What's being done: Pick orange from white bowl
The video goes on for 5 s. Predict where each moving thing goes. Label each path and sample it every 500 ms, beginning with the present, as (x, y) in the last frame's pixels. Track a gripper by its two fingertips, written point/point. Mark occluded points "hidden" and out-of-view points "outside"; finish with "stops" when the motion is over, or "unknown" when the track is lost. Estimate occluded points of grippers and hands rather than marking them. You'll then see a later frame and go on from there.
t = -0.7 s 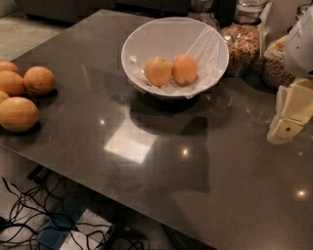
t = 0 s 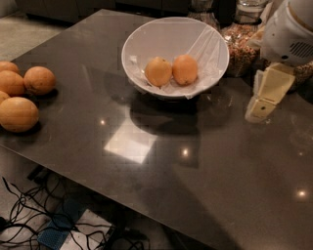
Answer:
robot gripper: (250, 119)/(247, 44) (235, 102)/(233, 32) (219, 85)/(218, 20) (205, 78)/(209, 18) (194, 78)/(199, 20) (185, 79)/(190, 23) (182, 79)/(188, 25) (180, 78)/(184, 32) (179, 77)/(180, 40) (187, 77)/(190, 37) (186, 79)/(188, 41)

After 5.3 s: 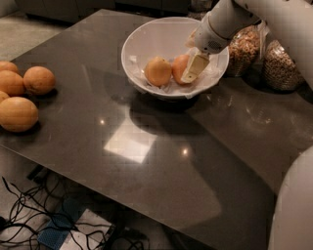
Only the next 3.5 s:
orange: (185, 70) (185, 70) (184, 69) (184, 69) (184, 69) (184, 68) (183, 61) (182, 55)
robot gripper: (184, 81)/(186, 45) (181, 84)/(181, 49) (181, 87)/(182, 53) (181, 88)/(183, 55) (180, 85)/(183, 57) (180, 85)/(183, 56) (181, 78)/(182, 47) (181, 72)/(181, 41)

